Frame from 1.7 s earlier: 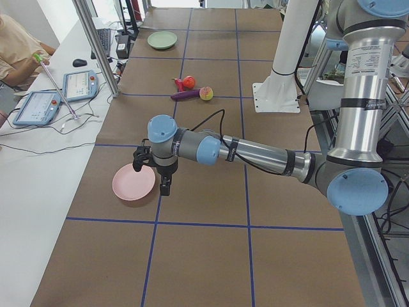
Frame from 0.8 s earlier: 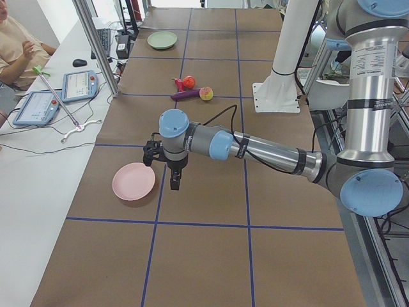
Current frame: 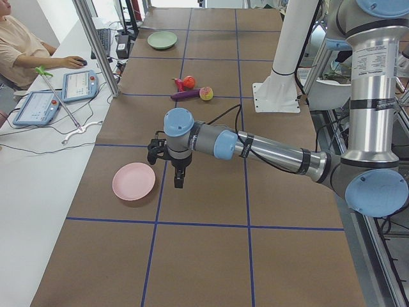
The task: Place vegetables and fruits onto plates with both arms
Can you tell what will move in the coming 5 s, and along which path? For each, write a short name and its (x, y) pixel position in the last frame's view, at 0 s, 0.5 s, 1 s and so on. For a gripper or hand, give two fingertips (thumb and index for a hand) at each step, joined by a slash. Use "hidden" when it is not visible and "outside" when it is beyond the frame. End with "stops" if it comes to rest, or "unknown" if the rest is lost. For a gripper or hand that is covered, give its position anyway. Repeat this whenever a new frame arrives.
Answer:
purple eggplant: (186, 95) hidden hidden hidden hidden (186, 95) (186, 95) (183, 94) (168, 92) (153, 89) (146, 96)
hand (person's left, with bracelet) on the right: outside outside outside outside outside outside outside (97, 26)/(103, 26) (99, 29)/(105, 29) (101, 33)/(107, 32) (100, 33)/(105, 33)
robot's left gripper: (180, 185)/(183, 164) (180, 161)/(181, 141) (183, 124)/(182, 108) (188, 104)/(186, 90) (189, 99)/(188, 87) (188, 100)/(187, 89) (189, 101)/(187, 91) (189, 100)/(188, 92) (180, 93)/(179, 88) (154, 93)/(152, 88) (142, 109)/(140, 103)
robot's right gripper: (201, 9)/(200, 6) (201, 15)/(199, 12) (197, 29)/(198, 26) (195, 40)/(196, 37) (196, 47)/(197, 44) (197, 52)/(198, 48) (197, 53)/(199, 50) (198, 54)/(199, 51) (196, 58)/(197, 54) (188, 67)/(192, 63) (185, 78)/(191, 73)

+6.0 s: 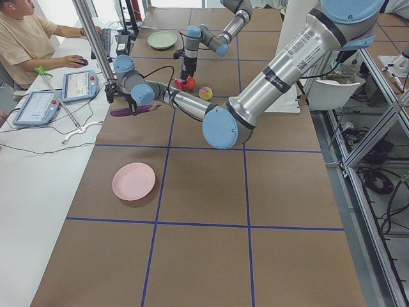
purple eggplant: (134, 111) (131, 135) (127, 159) (124, 184) stops
round red fruit: (189, 82) (182, 72) (174, 61) (167, 50) (163, 38) (163, 34) stops
hand (person's left, with bracelet) on the right: (96, 34)/(102, 33) (92, 33)/(97, 31) (87, 33)/(93, 30) (83, 32)/(89, 29) (85, 34)/(92, 32) stops
robot's left gripper: (135, 115)/(134, 110) (127, 143)/(128, 136) (126, 170)/(126, 164) (122, 184)/(123, 175) (119, 164)/(120, 150) (143, 129)/(139, 116) (161, 106)/(156, 94) (170, 92)/(164, 81) (179, 81)/(168, 73) (183, 84)/(170, 79) (186, 86)/(173, 82)
robot's right gripper: (185, 85)/(191, 80) (186, 86)/(191, 81) (175, 72)/(181, 69) (164, 52)/(170, 49) (160, 40)/(165, 35) (161, 36)/(165, 31) (161, 36)/(166, 30) (159, 35)/(165, 28) stops

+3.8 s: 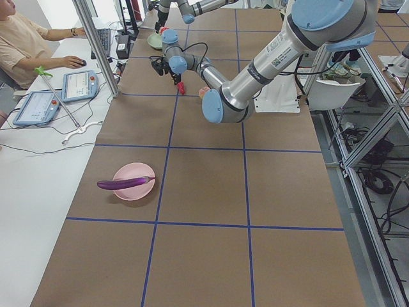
red chili pepper: (180, 86) (180, 86) (180, 86) (180, 86) (177, 84) (173, 82) (156, 97) (135, 117) (132, 136) (133, 154) (134, 171)
hand (person's right) on the left: (79, 59)/(86, 62) (79, 59)/(86, 62) (79, 59)/(86, 62) (79, 59)/(86, 62) (79, 58)/(86, 62) (79, 58)/(86, 61) (77, 56)/(83, 58) (74, 54)/(80, 54) (67, 55)/(72, 56) (58, 56)/(64, 59) (50, 58)/(55, 62)
hand (person's left, with bracelet) on the right: (85, 36)/(92, 34) (85, 36)/(92, 34) (85, 36)/(92, 34) (85, 36)/(92, 34) (85, 35)/(92, 33) (84, 35)/(91, 31) (84, 35)/(91, 31) (84, 36)/(91, 32) (79, 40)/(87, 36) (73, 44)/(83, 41) (68, 48)/(79, 45)
robot's left gripper: (176, 85)/(167, 75) (182, 81)/(169, 76) (184, 85)/(171, 81) (186, 87)/(174, 84) (182, 88)/(176, 86) (176, 85)/(172, 84) (158, 88)/(155, 86) (136, 117)/(133, 114) (125, 150)/(124, 147) (127, 170)/(126, 165) (127, 173)/(125, 160)
robot's right gripper: (158, 34)/(163, 28) (158, 34)/(163, 28) (159, 33)/(164, 28) (159, 33)/(164, 28) (160, 33)/(165, 28) (160, 33)/(165, 28) (158, 35)/(163, 30) (164, 46)/(170, 43) (173, 52)/(179, 50) (185, 67)/(193, 64) (194, 81)/(203, 78)

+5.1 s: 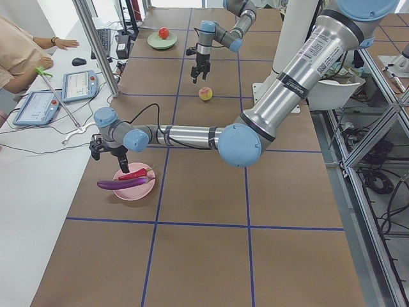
yellow-pink peach: (206, 93) (205, 95) (204, 96) (204, 96) (204, 96) (204, 96) (200, 90) (188, 71) (176, 51) (167, 38) (167, 38)
robot's left gripper: (127, 172)/(125, 158) (128, 168)/(124, 153) (129, 166)/(125, 151) (129, 164)/(125, 149) (130, 162)/(126, 147) (131, 161)/(126, 146) (131, 160)/(126, 145) (132, 154)/(127, 139) stops
robot's right gripper: (195, 84)/(204, 80) (199, 92)/(208, 88) (201, 96)/(210, 91) (201, 96)/(211, 92) (199, 97)/(209, 93) (198, 99)/(208, 95) (196, 97)/(206, 93) (179, 78)/(188, 74) (165, 53)/(173, 49) (165, 39)/(171, 33) (164, 39)/(170, 33)

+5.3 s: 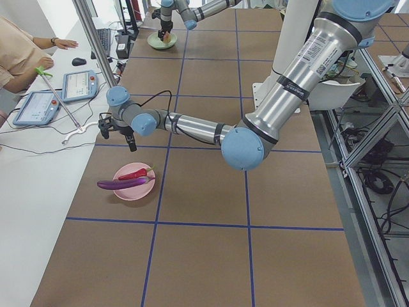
robot's left gripper: (133, 151)/(129, 136) (134, 151)/(129, 136) (138, 152)/(136, 136) (150, 162)/(153, 145) (150, 173)/(157, 156) (144, 193)/(155, 175) (150, 199)/(158, 179) (162, 203)/(168, 182) (168, 202)/(173, 181) (170, 201)/(176, 179) (172, 202)/(177, 181)
robot's right gripper: (163, 42)/(169, 36) (162, 43)/(168, 38) (162, 39)/(169, 34) (176, 29)/(180, 24) (190, 17)/(191, 11) (196, 8)/(196, 2) stops

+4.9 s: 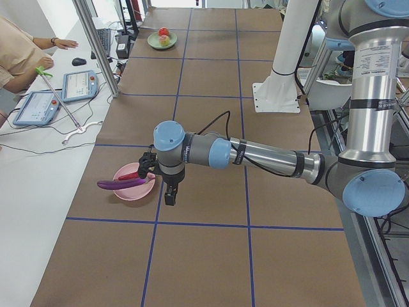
hand (person's right) on the left: (49, 58)/(54, 62) (49, 58)/(54, 62) (49, 58)/(54, 62) (49, 58)/(54, 62) (49, 58)/(54, 62) (49, 58)/(54, 62) (49, 58)/(54, 62) (43, 55)/(48, 58) (33, 50)/(38, 52) (25, 49)/(30, 52) (21, 60)/(25, 63)

